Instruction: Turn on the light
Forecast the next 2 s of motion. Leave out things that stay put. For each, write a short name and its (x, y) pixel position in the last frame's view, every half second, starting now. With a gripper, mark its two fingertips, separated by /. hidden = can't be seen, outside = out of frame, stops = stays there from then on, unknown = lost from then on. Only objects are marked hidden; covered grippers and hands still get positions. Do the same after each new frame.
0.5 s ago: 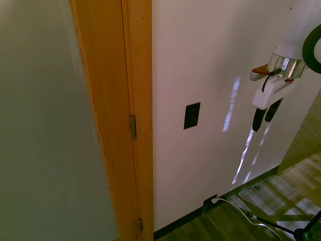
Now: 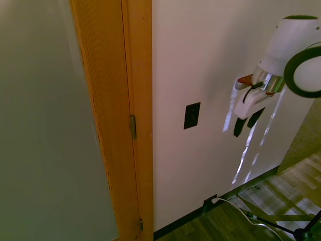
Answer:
robot gripper: (236, 137)/(249, 128) (194, 133)/(209, 126) (188, 127)/(203, 120) (188, 127)/(199, 123) (189, 127)/(194, 125)

